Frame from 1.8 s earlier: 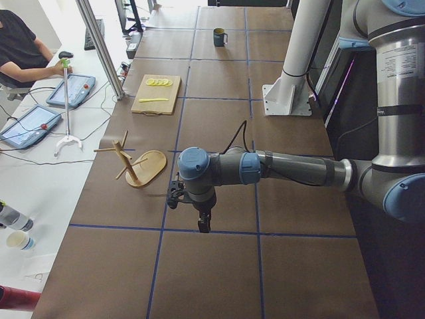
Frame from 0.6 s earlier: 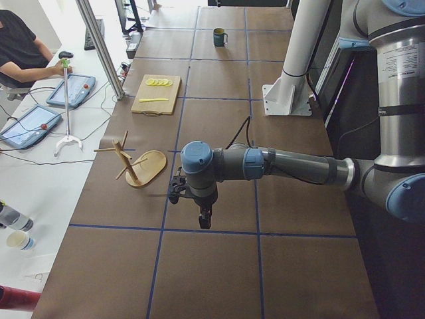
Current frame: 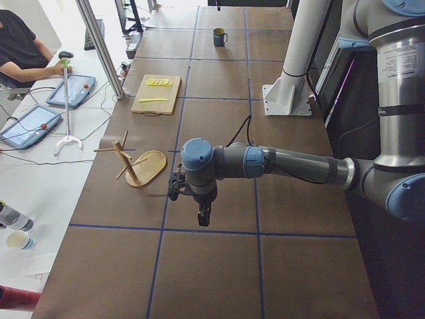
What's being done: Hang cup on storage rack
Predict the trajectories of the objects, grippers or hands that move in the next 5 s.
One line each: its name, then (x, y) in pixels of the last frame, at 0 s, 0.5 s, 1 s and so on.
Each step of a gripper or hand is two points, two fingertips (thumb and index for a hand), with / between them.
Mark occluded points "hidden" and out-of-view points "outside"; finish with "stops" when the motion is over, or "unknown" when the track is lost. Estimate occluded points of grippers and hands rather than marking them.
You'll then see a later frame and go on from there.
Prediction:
dark teal cup with yellow interior: (220, 37) (220, 37) (220, 37) (219, 38) (217, 38) (210, 43) (207, 57) (208, 71) (207, 82) (208, 88) (210, 90)
human hand on the left: (67, 66)/(72, 70) (67, 66)/(72, 69) (67, 63)/(71, 67) (64, 56)/(68, 59) (61, 49)/(65, 52) (67, 50)/(73, 54) stops
robot's left gripper: (207, 223)/(210, 200) (205, 218)/(209, 195) (204, 215)/(209, 193) (204, 215)/(209, 192) stops
robot's right gripper: (219, 12)/(218, 7) (217, 21)/(217, 16) (219, 29)/(219, 23) (219, 33)/(220, 28) (216, 32)/(216, 32) (210, 37)/(210, 37) (207, 51)/(207, 51) (209, 67)/(209, 66) (209, 75)/(210, 75) (209, 81)/(209, 80) (210, 83)/(211, 81)

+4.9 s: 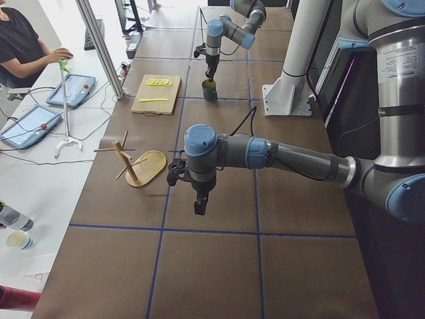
robot's left gripper: (202, 212)/(208, 190) (202, 212)/(208, 190) (200, 198)/(207, 177) (191, 163)/(204, 146) (187, 129)/(199, 116) (191, 114)/(203, 102) (201, 101)/(212, 92) (209, 100)/(220, 90) (214, 101)/(225, 92) stops
robot's right gripper: (210, 82)/(211, 82) (209, 82)/(212, 78) (202, 60)/(208, 55) (201, 45)/(207, 40) (203, 40)/(209, 35) (203, 39)/(209, 35) (201, 37)/(207, 32) (200, 30)/(206, 25) (199, 23)/(204, 18) (199, 20)/(203, 14) (199, 19)/(203, 13)

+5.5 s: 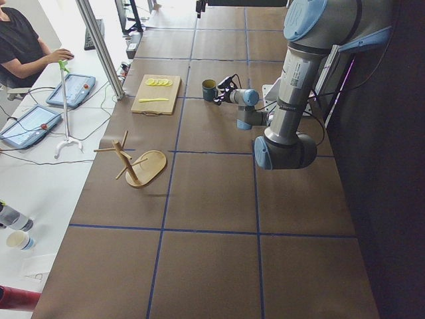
dark teal cup with yellow interior: (210, 90) (210, 90) (210, 90) (209, 90) (200, 83) (187, 76) (168, 75) (155, 84) (148, 91) (140, 99) (132, 106)
robot's left gripper: (214, 99)/(221, 92) (212, 97)/(219, 92) (213, 98)/(218, 94) (214, 97)/(216, 95) (208, 91)/(210, 89) (195, 83)/(198, 81) (177, 82)/(179, 79) (168, 90)/(169, 86) (160, 97)/(160, 93) (149, 101)/(147, 97) (145, 104)/(142, 101)
robot's right gripper: (199, 19)/(203, 13) (199, 19)/(203, 13) (199, 19)/(203, 13) (199, 19)/(203, 13) (200, 19)/(204, 13) (202, 15)/(205, 9) (202, 12)/(206, 6) (202, 10)/(205, 4) (201, 9)/(205, 3) stops

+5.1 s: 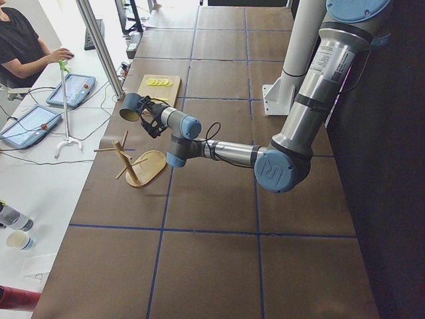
dark teal cup with yellow interior: (131, 107) (128, 114) (126, 121) (126, 126) (126, 131) (126, 135) (129, 138) stops
robot's left gripper: (143, 105)/(141, 102) (137, 115)/(134, 112) (138, 117)/(134, 115) (139, 127)/(136, 125) (136, 132)/(133, 130) (136, 132)/(132, 130) (139, 134)/(131, 130) (144, 136)/(130, 129) (153, 135)/(140, 125) (153, 149)/(145, 132) (138, 170)/(136, 148)

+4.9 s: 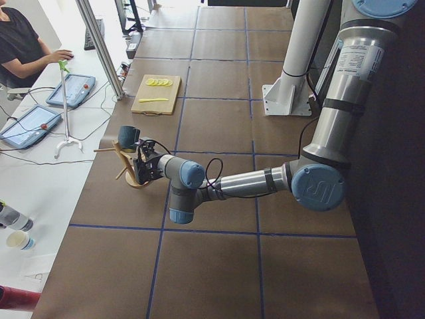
robot's left gripper: (141, 166)/(137, 145) (128, 190)/(133, 168) (132, 214)/(140, 192) (143, 230)/(151, 208) (155, 221)/(159, 197) (175, 205)/(179, 183) (182, 211)/(186, 188) (183, 225)/(187, 202) (184, 222)/(188, 199) (185, 221)/(189, 197) (188, 224)/(191, 201)
robot's right gripper: (202, 4)/outside (204, 2)/outside (206, 5)/outside (207, 6)/outside (207, 7)/outside (208, 8)/(209, 2) (211, 9)/(212, 3) (213, 7)/(213, 1) stops

